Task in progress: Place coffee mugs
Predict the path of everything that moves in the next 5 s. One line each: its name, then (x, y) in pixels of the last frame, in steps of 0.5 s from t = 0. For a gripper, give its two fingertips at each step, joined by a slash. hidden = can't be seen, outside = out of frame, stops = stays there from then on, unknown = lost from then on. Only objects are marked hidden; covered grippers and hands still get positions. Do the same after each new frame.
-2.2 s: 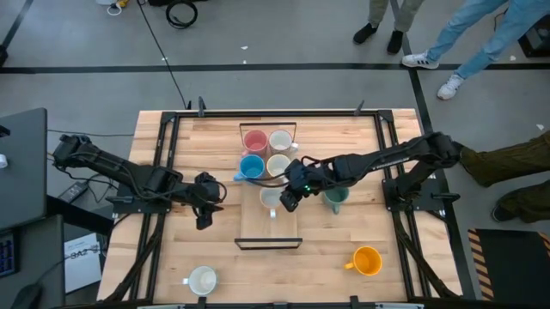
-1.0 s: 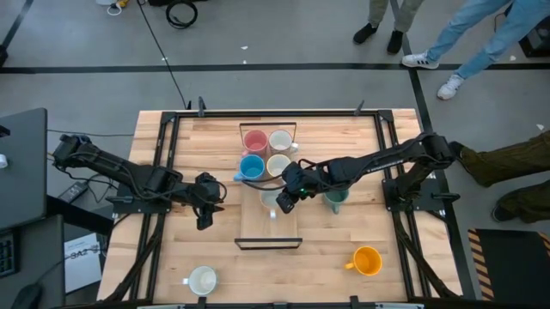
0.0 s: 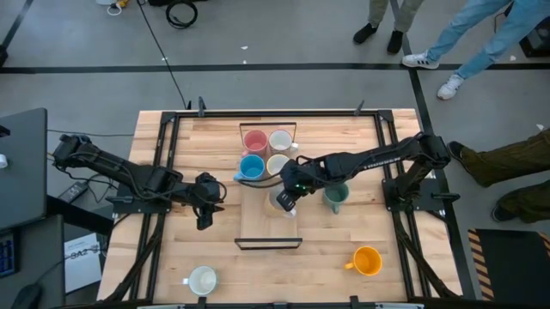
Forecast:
robot's right gripper: (284, 192)/(285, 191) (288, 187)/(289, 185) (288, 185)/(289, 184) (288, 184)/(289, 182) (287, 185)/(290, 181) (287, 187)/(290, 181) (289, 184)/(292, 178) (318, 174)/(319, 166) (333, 181)/(333, 174) (334, 184)/(334, 177) (338, 186)/(339, 182)

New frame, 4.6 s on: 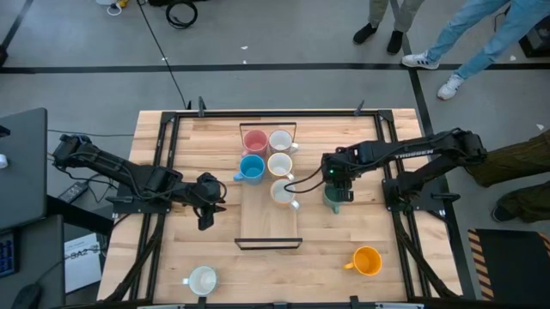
green mug: (336, 195) (337, 196) (335, 196) (331, 183) (320, 157) (314, 146) (311, 143) stops
robot's left gripper: (226, 203)/(226, 210) (226, 203)/(227, 210) (227, 203)/(228, 210) (236, 202)/(236, 209) (248, 171)/(250, 180) (274, 157)/(278, 165) (302, 152)/(306, 160) (302, 145)/(306, 153) stops
robot's right gripper: (335, 184)/(335, 177) (338, 186)/(338, 183) (336, 186)/(336, 185) (337, 176)/(338, 175) (330, 151)/(332, 150) (323, 141)/(324, 141) stops

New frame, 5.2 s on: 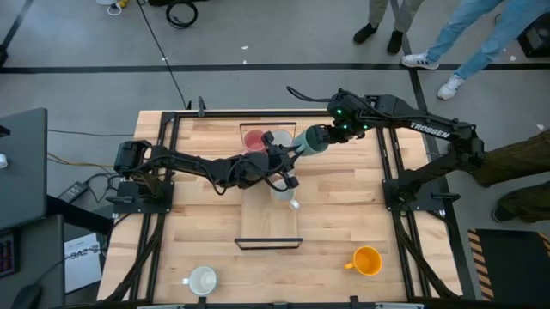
green mug: (310, 142) (310, 142) (310, 143) (307, 143) (299, 144) (285, 153) (271, 171) (257, 189) (247, 190) stops
robot's left gripper: (301, 147)/(303, 150) (301, 147)/(303, 150) (301, 147)/(303, 150) (299, 147)/(301, 150) (290, 148)/(292, 151) (274, 160)/(277, 163) (254, 185)/(257, 188) (243, 201)/(246, 205) (233, 193)/(235, 196) (232, 196)/(235, 199) (237, 203)/(240, 206)

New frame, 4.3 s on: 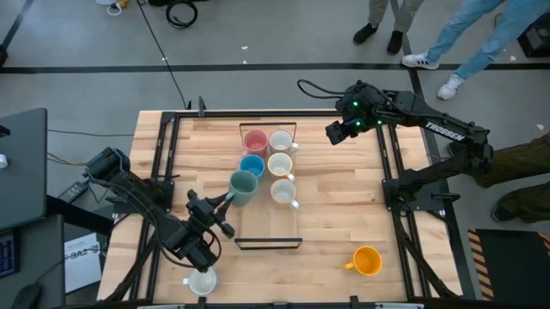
green mug: (242, 188) (245, 191) (249, 193) (252, 196) (252, 197) (254, 195) stops
robot's left gripper: (231, 194)/(234, 196) (236, 201)/(238, 204) (239, 204)/(241, 206) (241, 203)/(243, 206) (240, 207)/(243, 211) (246, 201)/(249, 205) (246, 200)/(250, 206) (243, 203)/(249, 215) (228, 211)/(232, 224) (215, 251)/(215, 266) (219, 267)/(216, 282)
robot's right gripper: (326, 136)/(331, 133) (323, 133)/(327, 131) (323, 133)/(327, 131) (323, 133)/(327, 131) (323, 133)/(327, 131) (323, 133)/(327, 131) (323, 133)/(327, 131) (323, 135)/(327, 132) (320, 152)/(323, 147) (318, 175)/(319, 169) (320, 200)/(319, 193)

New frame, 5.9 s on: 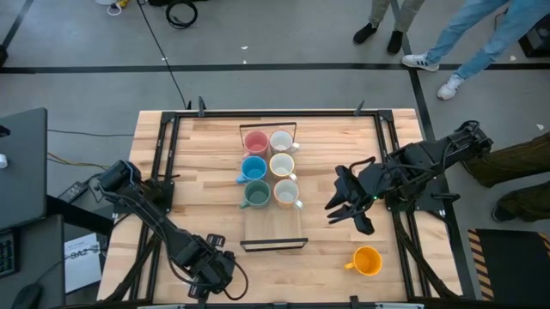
white mug with blue pattern: (203, 281) (206, 283) (212, 281) (220, 291) (245, 257) (274, 212) (279, 211) (280, 219) (283, 221) stops
robot's left gripper: (217, 266)/(213, 278) (215, 270)/(215, 272) (212, 265)/(213, 266) (209, 275)/(209, 276) (243, 252)/(244, 253) (262, 205)/(263, 205) (262, 207)/(263, 207) (266, 217)/(268, 217) (269, 220)/(270, 220) (271, 221)/(272, 221) (273, 221)/(275, 221)

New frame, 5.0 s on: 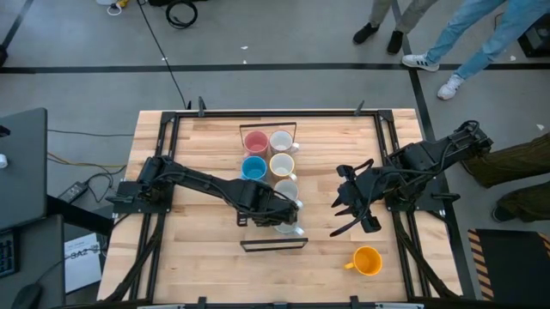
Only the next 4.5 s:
robot's left gripper: (273, 221)/(275, 221) (272, 222)/(278, 221) (270, 221)/(280, 221) (270, 220)/(280, 221) (267, 220)/(274, 226) (239, 227)/(242, 238) (217, 220)/(220, 229) (222, 221)/(224, 229) stops
robot's right gripper: (336, 216)/(333, 208) (336, 216)/(333, 208) (336, 216)/(333, 208) (336, 216)/(333, 208) (337, 216)/(334, 208) (342, 221)/(340, 213) (365, 223)/(365, 216) (376, 239)/(377, 233) (374, 254)/(375, 247) (371, 252)/(372, 246)

